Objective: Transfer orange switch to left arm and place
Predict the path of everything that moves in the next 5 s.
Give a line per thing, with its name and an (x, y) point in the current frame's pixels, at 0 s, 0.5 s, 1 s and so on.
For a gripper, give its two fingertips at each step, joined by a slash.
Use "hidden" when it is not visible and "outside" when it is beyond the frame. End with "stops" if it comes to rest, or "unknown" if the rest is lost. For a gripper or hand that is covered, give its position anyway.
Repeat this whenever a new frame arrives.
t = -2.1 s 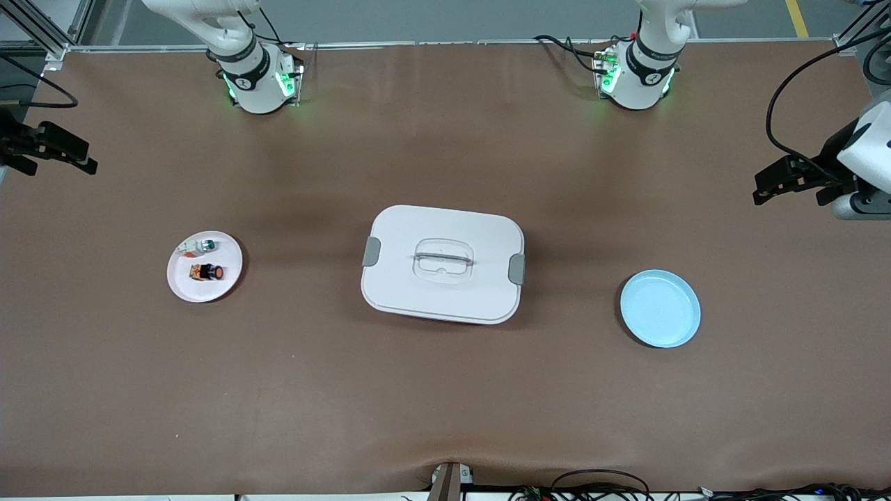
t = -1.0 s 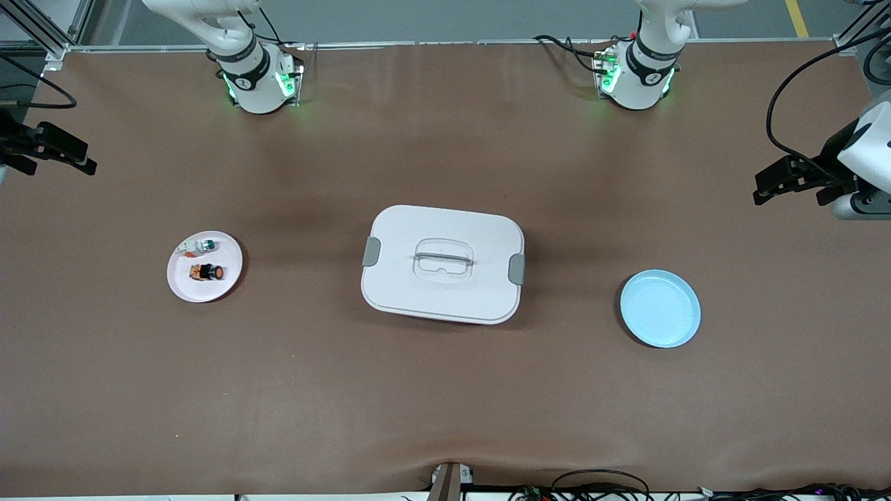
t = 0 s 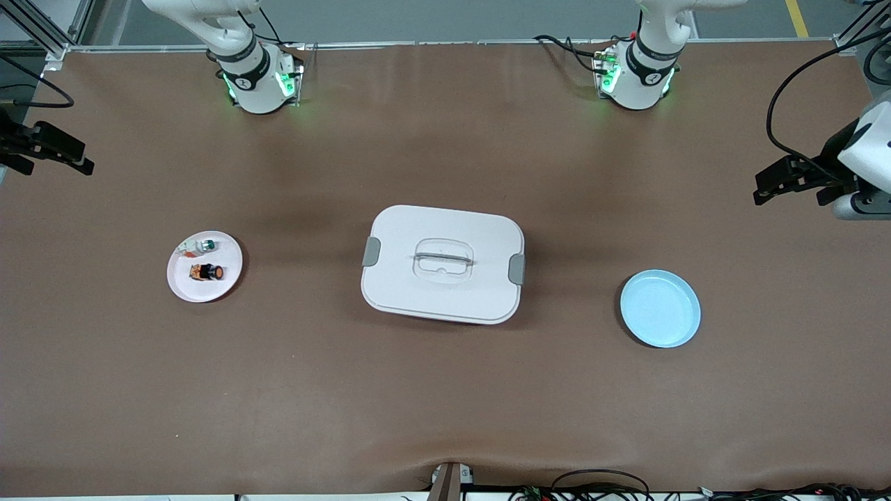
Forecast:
robot's right gripper: (34, 170)/(90, 170) (59, 194)/(111, 194) (93, 237)/(140, 238) (128, 267)/(169, 264) (153, 267)/(191, 265) (169, 269)/(205, 267) (177, 271)/(212, 270) (186, 273)/(219, 273) (190, 273)/(219, 273) (201, 269)/(224, 270) (206, 263)/(227, 271)

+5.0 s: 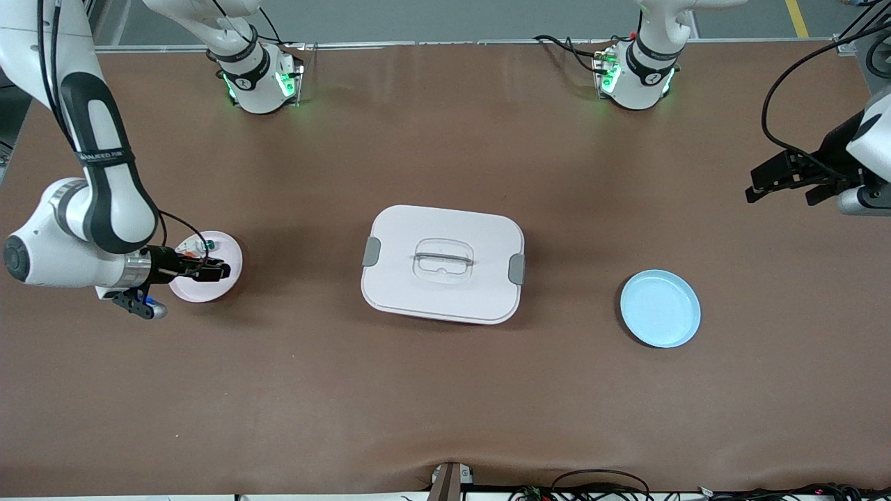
orange and black switch: (214, 270) (253, 261) (308, 251) (365, 243) (422, 245) (456, 253) (480, 256) (488, 258) (492, 263) stops
robot's left gripper: (750, 198)/(805, 200) (709, 180)/(753, 191) (659, 185)/(690, 202) (577, 207)/(607, 226) (506, 235)/(538, 252) (484, 242)/(518, 259) (480, 258)/(514, 276) (470, 261)/(505, 280) (476, 270)/(494, 281) stops
robot's right gripper: (206, 263)/(227, 271) (241, 252)/(260, 269) (312, 232)/(328, 259) (368, 229)/(378, 263) (425, 235)/(430, 273) (463, 247)/(465, 285) (487, 245)/(488, 282) (495, 243)/(496, 280) (502, 251)/(502, 288) (503, 253)/(503, 290) (494, 251)/(495, 299)

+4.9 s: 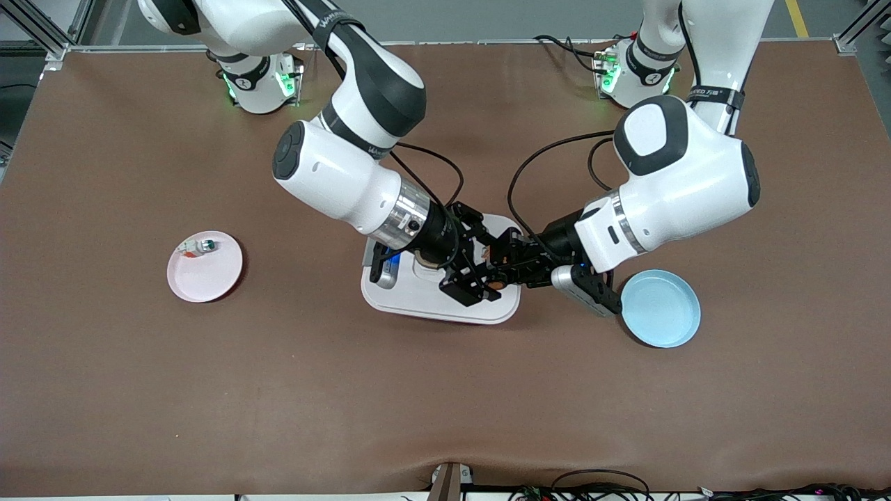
orange and black switch: (494, 266) (512, 264) (579, 239) (640, 222) (713, 201) (740, 191) (741, 208) (723, 248) (705, 281) (688, 292) (679, 298)
robot's left gripper: (478, 273)/(492, 282) (497, 267)/(511, 277) (564, 241)/(578, 252) (623, 222)/(641, 233) (696, 204)/(719, 211) (729, 206)/(750, 200) (742, 228)/(754, 213) (738, 275)/(741, 256) (715, 296)/(714, 278) (694, 307)/(692, 290) (687, 310)/(685, 294)
robot's right gripper: (497, 249)/(497, 297) (450, 253)/(461, 299) (351, 249)/(382, 281) (237, 263)/(282, 277) (128, 266)/(181, 268) (91, 258)/(146, 258) (79, 255)/(131, 256) (72, 244)/(124, 251) (52, 234)/(104, 243) (36, 227)/(86, 236) (53, 230)/(111, 235)

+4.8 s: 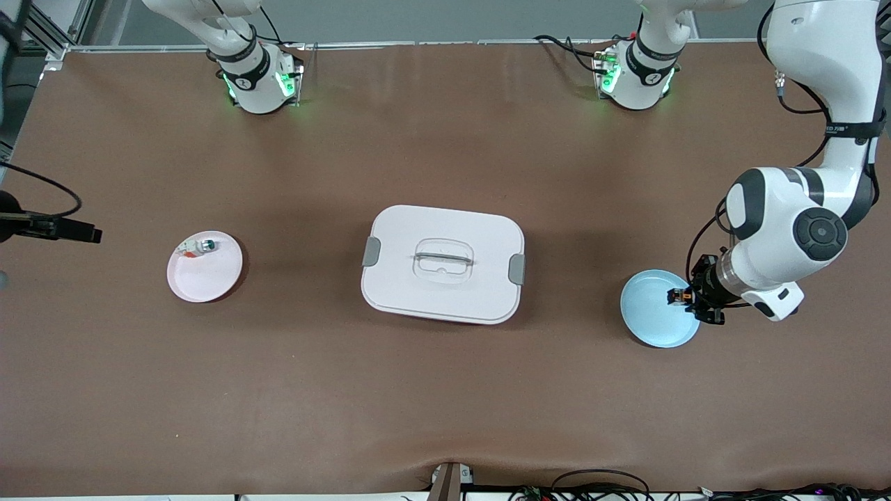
orange and black switch: (682, 296) (673, 300) (663, 303) stops
robot's left gripper: (690, 310)/(688, 293) (677, 311)/(676, 295) (668, 314)/(667, 299) (664, 315)/(663, 300) (662, 314)/(661, 300) (666, 321)/(664, 296) (680, 330)/(678, 293) (666, 315)/(691, 291) (660, 308)/(696, 299) (667, 309)/(705, 304) (698, 296)/(741, 291)
robot's right gripper: (43, 229)/(98, 236) (48, 225)/(106, 231) (34, 222)/(85, 229) (29, 223)/(81, 230) (41, 219)/(93, 225) (48, 201)/(99, 207) (40, 192)/(95, 197) (41, 187)/(96, 192) (47, 183)/(101, 187) stops

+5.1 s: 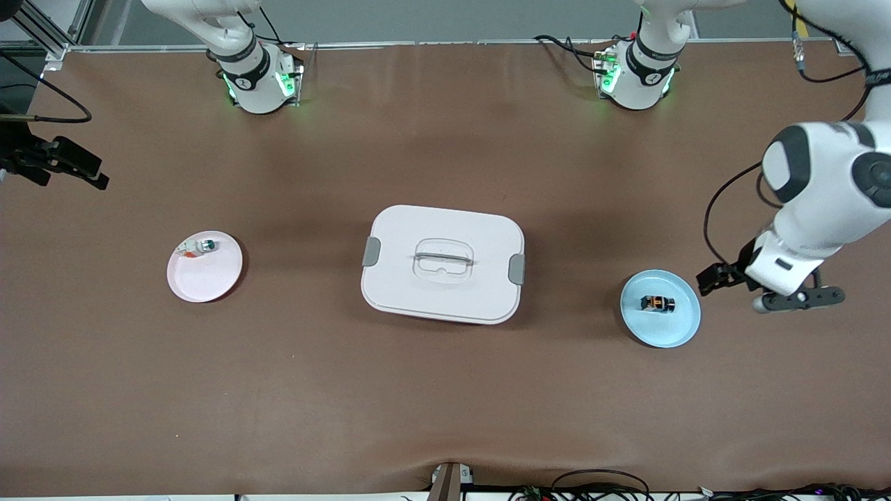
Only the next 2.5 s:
robot's left gripper: (703, 293)/(747, 288) (739, 253)/(789, 248) (764, 236)/(819, 231) (760, 213)/(817, 209) (751, 204)/(806, 200) (750, 204)/(805, 200)

